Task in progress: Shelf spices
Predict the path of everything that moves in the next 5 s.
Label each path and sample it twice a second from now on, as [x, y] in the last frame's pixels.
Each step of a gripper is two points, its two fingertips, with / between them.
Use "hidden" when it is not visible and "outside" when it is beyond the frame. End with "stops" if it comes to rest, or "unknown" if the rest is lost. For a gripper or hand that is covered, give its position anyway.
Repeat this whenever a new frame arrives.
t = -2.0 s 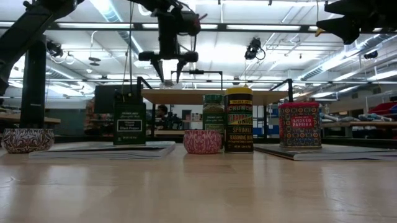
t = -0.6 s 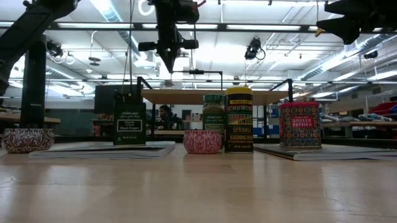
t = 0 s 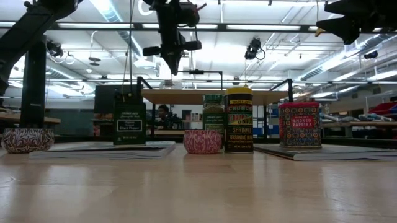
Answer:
robot's left gripper: [175, 76]/[175, 76] [176, 82]/[176, 82] [173, 83]/[173, 83] [172, 82]/[172, 82] [195, 65]/[197, 65] [176, 68]/[178, 70] [195, 55]/[199, 61] [193, 16]/[201, 16] outside outside [154, 45]/[154, 42]
robot's right gripper: [323, 10]/[315, 25] [323, 10]/[315, 25] [323, 10]/[315, 25] [323, 10]/[315, 25] [323, 10]/[315, 25] [324, 5]/[315, 20] [324, 2]/[316, 18] stops

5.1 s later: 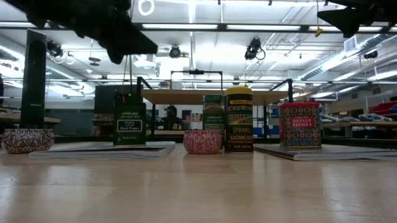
green black pepper tin: [130, 124] [130, 124] [130, 124] [137, 118] [151, 106] [166, 92] [182, 79] [185, 76] [186, 80] [184, 83] [183, 84]
robot's left gripper: [156, 51]/[156, 48] [134, 78]/[134, 71] [128, 110]/[128, 111] [131, 115]/[131, 116] [169, 47]/[169, 46] [181, 58]/[181, 58] [186, 71]/[185, 70] [184, 73]/[184, 72] [185, 78]/[185, 78] [183, 83]/[183, 83] [182, 84]/[182, 83]

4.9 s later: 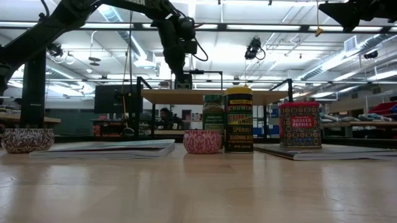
robot's left gripper: [182, 84]/[182, 83] [181, 85]/[181, 83] [182, 84]/[182, 82] [183, 68]/[183, 66] [200, 39]/[199, 35] [212, 36]/[209, 31] [213, 79]/[213, 77] [214, 87]/[213, 83] [211, 98]/[210, 94] [211, 111]/[210, 109] [214, 110]/[213, 107]

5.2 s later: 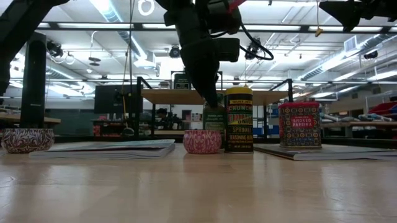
green-lidded spice bottle: [214, 121] [218, 82] [212, 74] [205, 66] [206, 71] [207, 76] stops
robot's left gripper: [213, 109]/[213, 106] [217, 71]/[216, 67] [206, 36]/[207, 33] [203, 58]/[204, 56] [203, 69]/[204, 67] [206, 67]/[208, 66] [210, 43]/[214, 42] [214, 38]/[215, 37] [212, 61]/[212, 61] [205, 70]/[205, 70] [202, 72]/[202, 72]

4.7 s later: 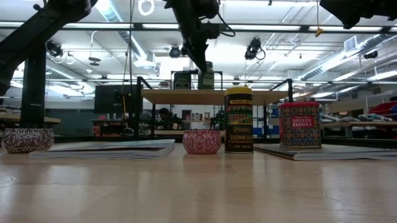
robot's left gripper: [204, 71]/[204, 71] [202, 73]/[202, 73] [211, 72]/[211, 72] [214, 83]/[214, 83] [218, 63]/[218, 63] outside outside [137, 4]/[137, 4] [139, 31]/[139, 31] [136, 25]/[136, 25] [126, 7]/[126, 7]
robot's right gripper: outside/[319, 3] outside/[319, 3] outside/[319, 3] outside/[318, 3] outside/[319, 3] outside/[301, 3] [246, 24]/[250, 31] [220, 59]/[220, 59] [224, 78]/[224, 78] [227, 82]/[227, 82] [226, 84]/[226, 84]

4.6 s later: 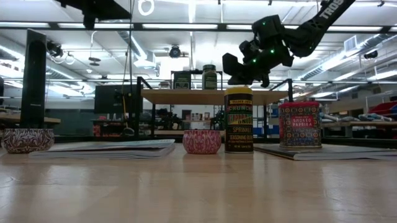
robot's left gripper: [132, 17]/[132, 17] [126, 7]/[126, 7] [126, 8]/[126, 8] [126, 8]/[126, 8] [125, 13]/[125, 13] stops
robot's right gripper: [228, 83]/[228, 83] [225, 84]/[225, 84] [214, 96]/[214, 96] [209, 94]/[209, 94] [214, 93]/[214, 93] [210, 91]/[210, 91] [209, 89]/[209, 89] [204, 80]/[204, 80] stops

